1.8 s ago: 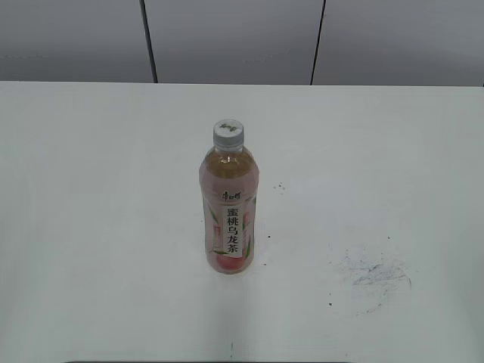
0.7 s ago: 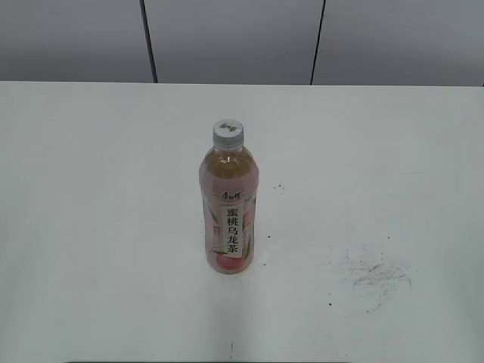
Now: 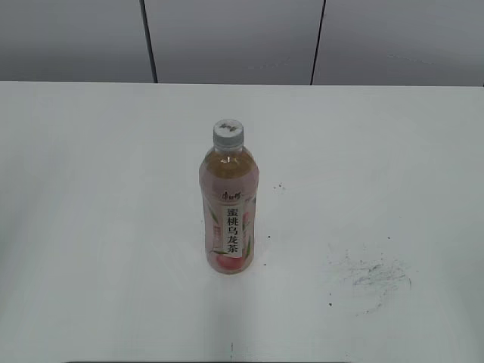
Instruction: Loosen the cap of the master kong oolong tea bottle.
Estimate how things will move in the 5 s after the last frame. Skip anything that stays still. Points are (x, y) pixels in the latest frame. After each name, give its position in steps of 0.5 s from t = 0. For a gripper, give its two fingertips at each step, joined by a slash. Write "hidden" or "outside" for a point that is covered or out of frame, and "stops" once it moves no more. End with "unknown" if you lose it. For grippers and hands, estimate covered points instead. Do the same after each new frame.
robot's left gripper: outside outside (36, 69)/(69, 76) (30, 48)/(72, 55) (42, 81)/(86, 93) (93, 167)/(126, 189) (138, 153)/(163, 185) (188, 158)/(210, 192) (232, 164)/(254, 196) (245, 159)/(268, 189) (248, 165)/(265, 189)

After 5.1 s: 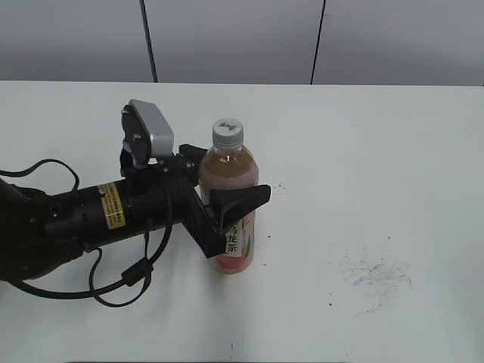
robot's right gripper: outside outside outside outside outside (376, 89)/(401, 67) (283, 82)/(320, 63) (226, 124)/(268, 112) (199, 125)/(241, 119) (201, 130)/(242, 122) (209, 127)/(247, 119)

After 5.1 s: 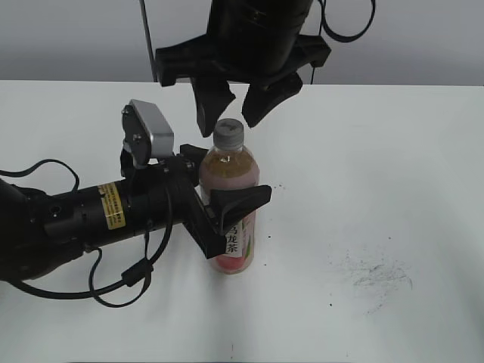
robot's right gripper: (208, 128)/(245, 120) (213, 146)/(246, 138) (213, 146)/(248, 137) (212, 136)/(249, 126) (212, 139)/(248, 129) (216, 141)/(239, 132) (222, 146)/(233, 128) (232, 146)/(222, 125) (237, 141)/(212, 129) (234, 161)/(213, 117) (213, 148)/(236, 128)

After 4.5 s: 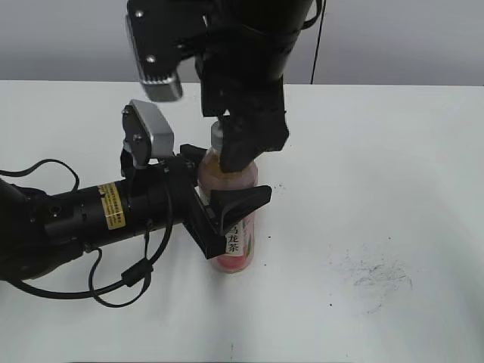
robot's right gripper: (233, 162)/(214, 116) (212, 148)/(237, 128) (216, 143)/(237, 132) (226, 146)/(231, 127) (241, 143)/(219, 128) (240, 143)/(216, 127) (233, 156)/(231, 115) (207, 144)/(244, 131) (216, 143)/(236, 132) (233, 148)/(220, 128) (237, 144)/(211, 132)

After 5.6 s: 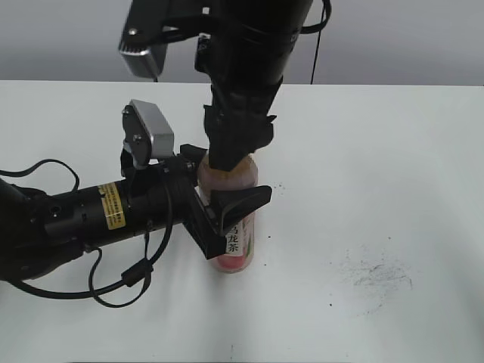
robot's right gripper: (224, 160)/(224, 119) (215, 143)/(249, 127) (220, 142)/(240, 130) (235, 145)/(224, 125) (239, 138)/(212, 131) (247, 155)/(210, 115) (208, 141)/(243, 118) (218, 139)/(239, 128) (231, 146)/(223, 125) (236, 140)/(209, 134) (247, 154)/(208, 116)

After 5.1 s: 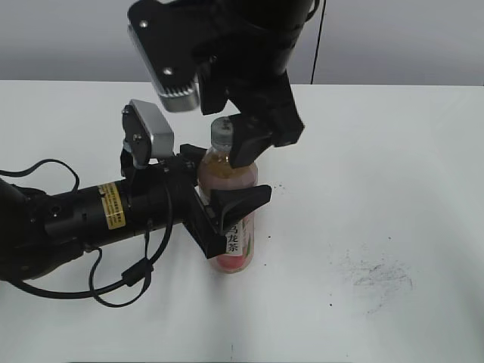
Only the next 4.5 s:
robot's right gripper: (240, 157)/(216, 114) (209, 144)/(243, 126) (218, 139)/(239, 129) (233, 144)/(224, 123) (236, 138)/(209, 132) (241, 149)/(198, 124) (220, 134)/(232, 95) (189, 108)/(231, 95) (197, 123)/(240, 112) (206, 127)/(236, 119)

